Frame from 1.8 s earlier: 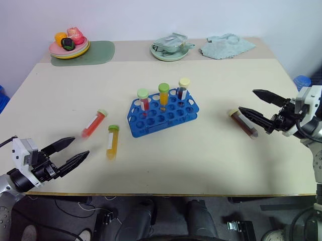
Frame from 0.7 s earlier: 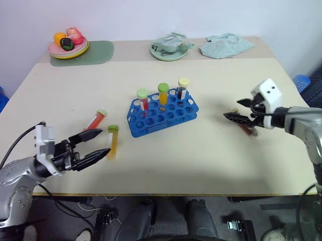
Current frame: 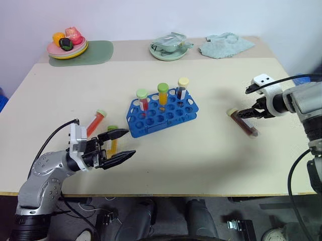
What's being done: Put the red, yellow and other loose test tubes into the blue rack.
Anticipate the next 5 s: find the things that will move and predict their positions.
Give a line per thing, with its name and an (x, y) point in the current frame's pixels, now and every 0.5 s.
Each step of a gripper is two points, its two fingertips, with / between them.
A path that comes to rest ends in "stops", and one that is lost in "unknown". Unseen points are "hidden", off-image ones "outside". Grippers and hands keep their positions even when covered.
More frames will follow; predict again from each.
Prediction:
brown test tube with cream cap: (243, 123) (243, 123) (245, 122) (201, 89) (192, 89) (186, 94) (182, 101) (182, 104) (184, 104) stops
yellow test tube with green cap: (112, 143) (112, 143) (111, 143) (110, 144) (108, 144) stops
red test tube with pale green cap: (94, 125) (94, 125) (93, 125) (91, 126) (89, 126) stops
blue test tube rack: (162, 113) (162, 113) (160, 113) (159, 113) (157, 114) (155, 114) (154, 115) (154, 115) (156, 114) stops
left gripper: (129, 131)/(136, 151) (133, 132)/(140, 153) (133, 134)/(140, 155) (132, 132)/(140, 152) (125, 127)/(134, 146) (121, 125)/(131, 143) (120, 124)/(131, 142) (119, 124)/(123, 138) (116, 124)/(110, 132) (113, 125)/(104, 130) (114, 129)/(103, 132)
right gripper: (236, 115)/(245, 110) (227, 119)/(240, 111) (231, 116)/(240, 110) (191, 81)/(198, 75) (187, 78)/(198, 76) (181, 84)/(195, 83) (177, 93)/(193, 86) (182, 113)/(193, 96) (192, 142)/(192, 114) (189, 149)/(186, 119) (186, 148)/(182, 119)

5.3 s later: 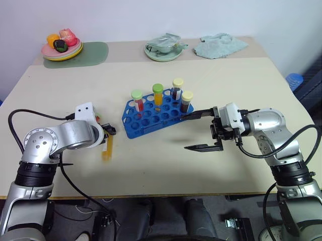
yellow test tube with green cap: (107, 144) (105, 144) (104, 145) (103, 145) (102, 145) (104, 144) (99, 137) (111, 110) (140, 88) (164, 93) (170, 99)
left gripper: (115, 132)/(103, 134) (110, 133)/(101, 134) (109, 134)/(100, 135) (106, 135)/(98, 136) (105, 135)/(97, 136) (106, 134)/(98, 135) (103, 128)/(95, 129) (110, 99)/(114, 100) (135, 75)/(150, 78) (161, 81)/(174, 85) (168, 88)/(180, 93)
right gripper: (184, 148)/(180, 118) (184, 147)/(180, 118) (183, 146)/(179, 118) (181, 146)/(177, 117) (180, 145)/(177, 116) (180, 145)/(177, 116) (180, 143)/(176, 115) (184, 131)/(187, 105) (197, 123)/(209, 101) (214, 134)/(230, 115) (224, 142)/(240, 123)

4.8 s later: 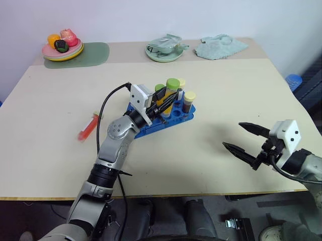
yellow test tube with green cap: (170, 98) (172, 100) (174, 103) (176, 104) (177, 108) (173, 112) (173, 112) (171, 112) (169, 111) (167, 111) (166, 111)
left gripper: (167, 87)/(179, 92) (169, 90)/(181, 95) (172, 93)/(183, 99) (174, 95)/(185, 101) (173, 100)/(185, 104) (174, 99)/(186, 106) (105, 69)/(119, 72) (83, 77)/(97, 79) (87, 94)/(98, 98) (91, 112)/(100, 117) (89, 119)/(97, 124)
right gripper: (222, 143)/(238, 124) (225, 142)/(242, 122) (228, 141)/(246, 121) (231, 140)/(249, 119) (229, 139)/(247, 118) (226, 138)/(243, 117) (213, 132)/(228, 112) (206, 132)/(218, 110) (203, 134)/(214, 111) (201, 137)/(211, 112) (200, 137)/(209, 111)

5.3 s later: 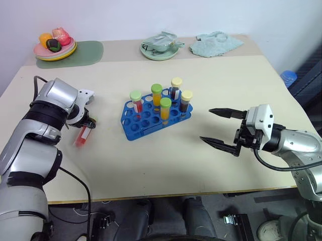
brown test tube with cream cap: (185, 103) (185, 103) (186, 103) (189, 104) (192, 104) (192, 104) (192, 105) (193, 106) (192, 106) stops
yellow test tube with green cap: (165, 111) (165, 111) (166, 111) (170, 111) (172, 111) (173, 111) (173, 111) (174, 113) (173, 114) (171, 114) (170, 114)
red test tube with pale green cap: (85, 133) (86, 133) (112, 94) (147, 98) (159, 108) (158, 111) (154, 111) (155, 116) (155, 122) (151, 121) (149, 121)
blue test tube rack: (155, 114) (155, 114) (157, 114) (160, 114) (162, 114) (163, 114) (163, 115) (164, 117) (163, 118) (161, 118) (160, 118)
left gripper: (87, 122)/(95, 126) (86, 121)/(95, 126) (105, 82)/(118, 85) (142, 87)/(154, 93) (155, 100)/(167, 106) (154, 103)/(166, 109) (149, 103)/(162, 108) (150, 110)/(162, 115) (150, 111)/(162, 122) (136, 108)/(149, 122) (121, 116)/(132, 131)
right gripper: (200, 137)/(209, 110) (198, 133)/(206, 107) (203, 130)/(213, 105) (214, 135)/(225, 111) (224, 138)/(237, 114) (226, 139)/(239, 114) (225, 138)/(238, 113) (224, 137)/(238, 112) (219, 137)/(232, 113) (205, 138)/(216, 115) (205, 142)/(215, 121)

